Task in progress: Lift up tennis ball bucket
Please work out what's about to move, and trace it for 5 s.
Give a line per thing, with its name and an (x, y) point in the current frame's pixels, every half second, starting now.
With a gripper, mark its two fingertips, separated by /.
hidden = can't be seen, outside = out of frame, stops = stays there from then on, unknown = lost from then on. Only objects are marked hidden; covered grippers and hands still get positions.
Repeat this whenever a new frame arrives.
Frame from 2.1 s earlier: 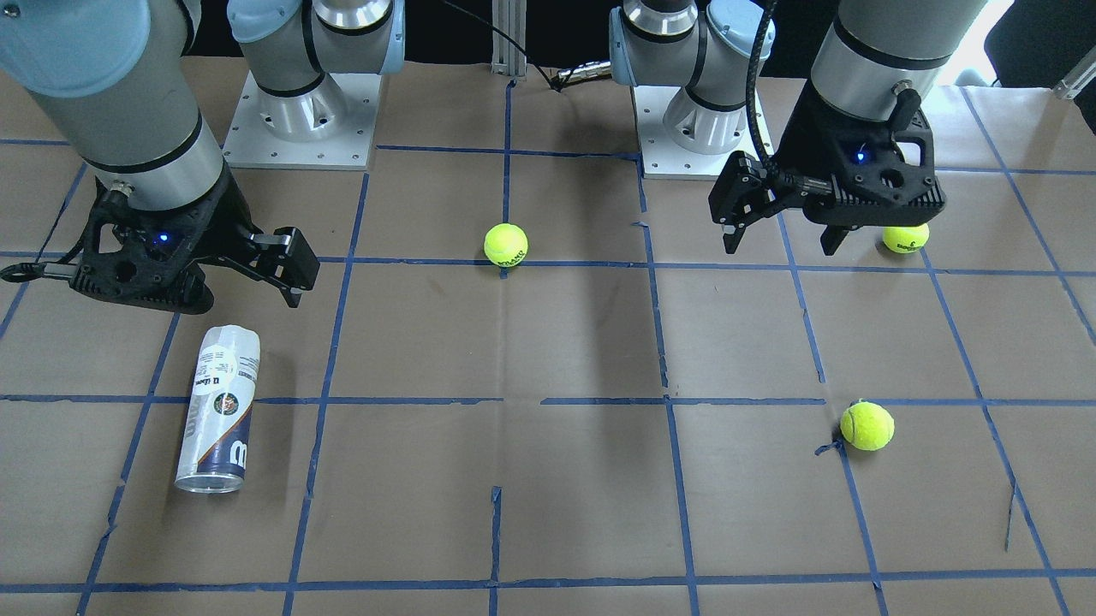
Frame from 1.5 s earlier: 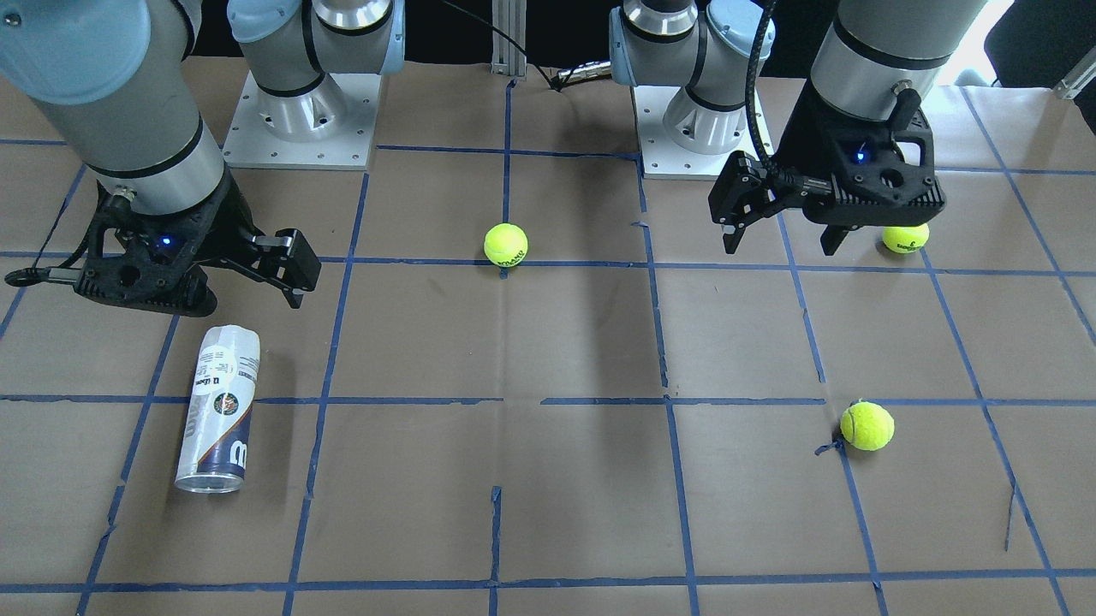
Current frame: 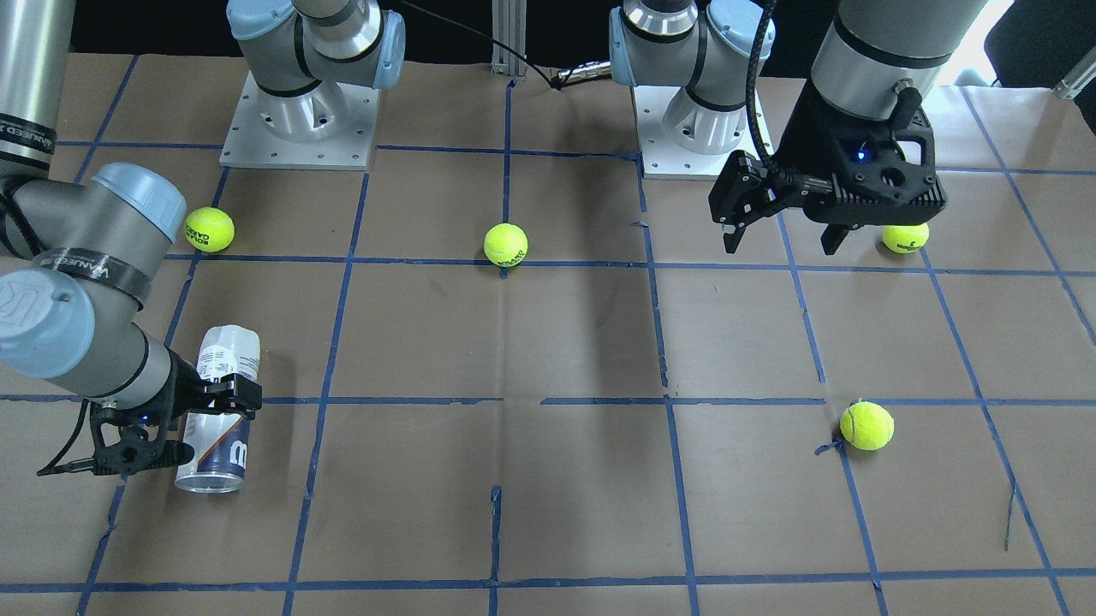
white and blue tennis ball can: (219, 409) (220, 409) (223, 410) (272, 445) (321, 479) (380, 495) (441, 505) (476, 512) (491, 516) (505, 520) (505, 520)
robot's left gripper: (822, 249)/(732, 248) (821, 249)/(731, 247) (825, 248)/(735, 248) (831, 247)/(742, 247) (832, 247)/(743, 247) (833, 248)/(743, 247) (830, 251)/(741, 251) (830, 288)/(746, 290) (784, 405)/(714, 406) (691, 504)/(638, 501) (621, 510)/(583, 505)
robot's right gripper: (248, 418)/(176, 428) (254, 418)/(185, 430) (244, 424)/(196, 432) (242, 438)/(194, 447) (363, 453)/(316, 487) (464, 477)/(445, 524) (494, 488)/(491, 536) (512, 483)/(509, 537) (516, 474)/(510, 540) (491, 472)/(457, 541) (313, 432)/(218, 485)

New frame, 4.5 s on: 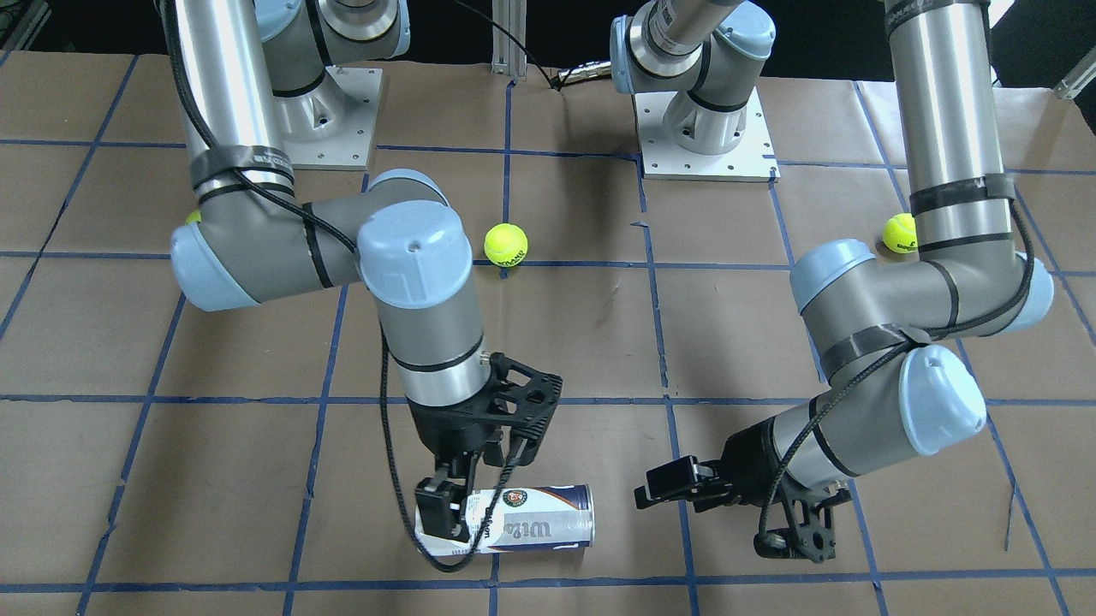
white and blue tennis ball can: (505, 520) (505, 520) (505, 520) (502, 518) (499, 515) (527, 513) (563, 511) (597, 504) (625, 485) (638, 478) (642, 480)
robot's left gripper: (696, 502)/(642, 498) (623, 510)/(585, 505) (578, 511)/(544, 503) (543, 504)/(520, 499) (536, 493)/(533, 493) (561, 469)/(557, 469) (559, 475)/(554, 474) (586, 457)/(582, 456) (610, 444)/(605, 443) (622, 461)/(591, 456) (668, 425)/(577, 411)
robot's right gripper: (496, 471)/(465, 540) (320, 438)/(227, 493) (276, 349)/(176, 364) (274, 326)/(175, 330) (279, 327)/(184, 330) (288, 330)/(196, 330) stops

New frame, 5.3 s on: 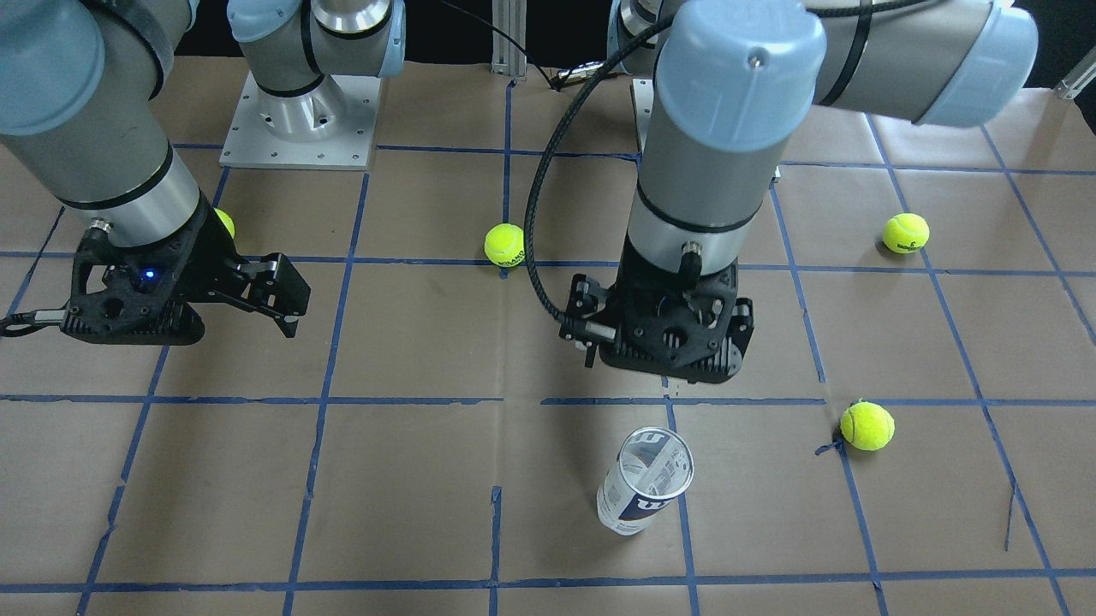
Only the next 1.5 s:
robot's left gripper: (693, 355)/(600, 341) (725, 272)/(640, 264) (753, 256)/(668, 251) (759, 255)/(673, 250)
robot's right gripper: (290, 333)/(200, 332) (291, 334)/(201, 331) (288, 335)/(199, 329) (272, 325)/(179, 316)

